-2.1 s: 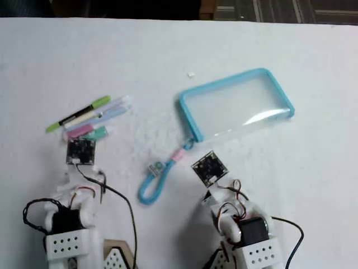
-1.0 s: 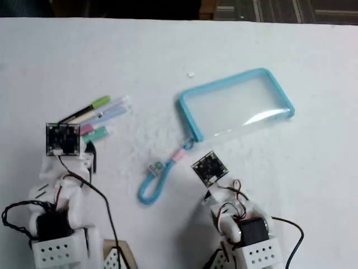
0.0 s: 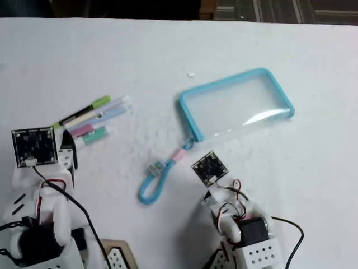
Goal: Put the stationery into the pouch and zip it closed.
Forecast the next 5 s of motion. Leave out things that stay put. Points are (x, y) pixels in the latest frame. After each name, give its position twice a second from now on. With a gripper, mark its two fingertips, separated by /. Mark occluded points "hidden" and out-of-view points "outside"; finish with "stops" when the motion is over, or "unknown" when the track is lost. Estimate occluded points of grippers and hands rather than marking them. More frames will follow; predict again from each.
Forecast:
clear pouch with blue zipper and strap: (235, 106) (235, 106) (235, 106) (235, 106) (235, 106) (235, 106) (231, 107) (214, 111) (127, 107) (110, 117) (140, 150)
left gripper: (65, 129)/(51, 133) (61, 150)/(47, 154) (43, 141)/(29, 147) (51, 147)/(38, 153) (51, 146)/(38, 152) (51, 140)/(37, 146) (51, 138)/(36, 144) (48, 131)/(33, 137) (36, 124)/(20, 130) (34, 111)/(18, 117) (72, 99)/(55, 96)
right gripper: (205, 197)/(210, 193) (205, 194)/(211, 190) (209, 177)/(217, 173) (205, 150)/(216, 144) (166, 143)/(184, 135) (166, 150)/(185, 141) (173, 145)/(184, 139) (165, 119)/(174, 113) (122, 68)/(135, 60) (107, 79)/(119, 69) (103, 105)/(113, 95)

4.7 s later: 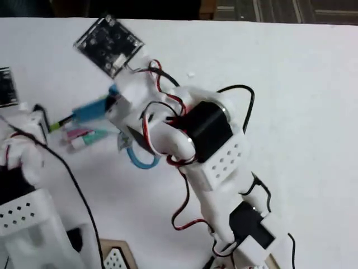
clear pouch with blue zipper and strap: (130, 123) (147, 167) (138, 149) (129, 131) (125, 125) (142, 164) (142, 170) (116, 124) (113, 121) (116, 128) (119, 136)
left gripper: (37, 104)/(21, 109) (95, 95)/(78, 88) (95, 102)/(75, 96) (95, 108)/(73, 104) (99, 111)/(74, 108) (115, 100)/(92, 97) (98, 84)/(77, 84) (31, 61)/(13, 68) (34, 54)/(11, 63) (54, 52)/(25, 61) (75, 49)/(39, 59)
right gripper: (110, 99)/(119, 90) (98, 109)/(110, 99) (124, 107)/(134, 98) (150, 105)/(159, 97) (165, 109)/(172, 102) (137, 137)/(142, 127) (115, 133)/(121, 121) (103, 81)/(111, 67) (108, 85)/(116, 73) (117, 105)/(123, 94) (126, 124)/(131, 115)

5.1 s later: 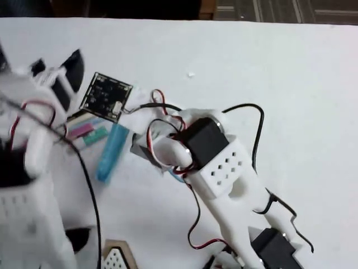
clear pouch with blue zipper and strap: (119, 137) (116, 138) (119, 129) (115, 101) (106, 89) (121, 109) (136, 136) (143, 157) (146, 160) (147, 160) (148, 158)
left gripper: (79, 49)/(41, 58) (77, 53)/(46, 54) (62, 55)/(34, 54) (40, 54)/(13, 57) (40, 68)/(10, 75) (43, 106)/(4, 123) (46, 127)/(1, 148) (64, 102)/(22, 115) (106, 91)/(65, 88) (124, 99)/(81, 88) (121, 113)/(78, 98)
right gripper: (128, 128)/(132, 119) (125, 126)/(130, 117) (123, 107)/(129, 97) (118, 58)/(132, 47) (115, 36)/(134, 27) (118, 60)/(132, 50) (121, 96)/(130, 85) (125, 124)/(133, 111) (128, 129)/(137, 117) (128, 131)/(137, 119) (130, 128)/(138, 116)

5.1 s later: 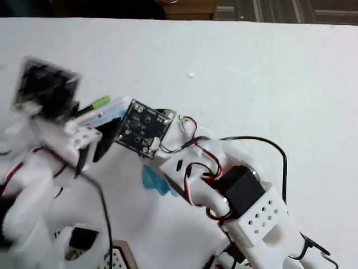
clear pouch with blue zipper and strap: (148, 156) (148, 156) (148, 156) (146, 154) (144, 152) (137, 148) (119, 137) (128, 138) (136, 140) (140, 141) (140, 141)
left gripper: (121, 117)/(78, 101) (126, 110)/(98, 104) (129, 114)/(120, 110) (128, 116)/(121, 112) (128, 118)/(121, 115) (119, 113)/(114, 111) (90, 90)/(84, 89) (102, 94)/(96, 93) (114, 98)/(109, 96) (119, 100)/(114, 98) (119, 100)/(114, 98)
right gripper: (131, 126)/(139, 114) (131, 126)/(139, 113) (130, 126)/(139, 113) (128, 124)/(137, 112) (126, 123)/(136, 110) (131, 125)/(142, 111) (154, 135)/(168, 115) (143, 122)/(157, 99) (132, 108)/(146, 82) (134, 109)/(149, 85) (147, 119)/(162, 103)

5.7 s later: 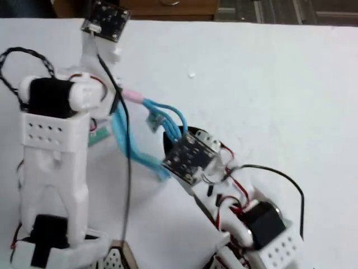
clear pouch with blue zipper and strap: (140, 141) (138, 141) (137, 141) (137, 141) (138, 141) (138, 141) (138, 141) (143, 138) (150, 135) (151, 132) (149, 131)
left gripper: (119, 100)/(114, 98) (116, 98)/(110, 96) (115, 98)/(110, 96) (116, 98)/(110, 96) (116, 98)/(110, 96) (116, 98)/(110, 96) (116, 98)/(110, 96) (124, 98)/(118, 96) (133, 98)/(128, 95) (137, 95)/(131, 92) (136, 90)/(131, 88)
right gripper: (164, 132)/(179, 127) (172, 133)/(182, 122) (161, 140)/(185, 113) (163, 140)/(187, 117) (169, 148)/(195, 126) (160, 128)/(182, 111) (163, 113)/(173, 102) (196, 90)/(203, 86) (234, 66)/(242, 66) (252, 50)/(259, 52) (255, 39)/(262, 41)

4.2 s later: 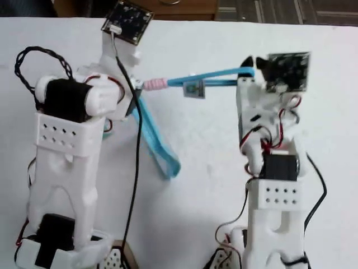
clear pouch with blue zipper and strap: (152, 133) (150, 132) (148, 130) (146, 128) (150, 126) (210, 146) (237, 139) (223, 124) (205, 120) (177, 128) (178, 122)
left gripper: (137, 98)/(131, 95) (137, 93)/(131, 91) (136, 88)/(130, 86) (136, 83)/(130, 81) (139, 75)/(132, 72) (106, 66)/(98, 64) (84, 63)/(75, 61) (72, 62)/(64, 61) (91, 50)/(82, 49) (133, 47)/(120, 45) (144, 61)/(128, 57)
right gripper: (250, 56)/(258, 58) (253, 46)/(260, 47) (256, 35)/(263, 37) (259, 25)/(266, 27) (269, 39)/(277, 41) (307, 54)/(316, 57) (303, 34)/(313, 33) (237, 9)/(248, 5) (208, 0)/(221, 0) (217, 0)/(229, 0) (218, 0)/(230, 0)

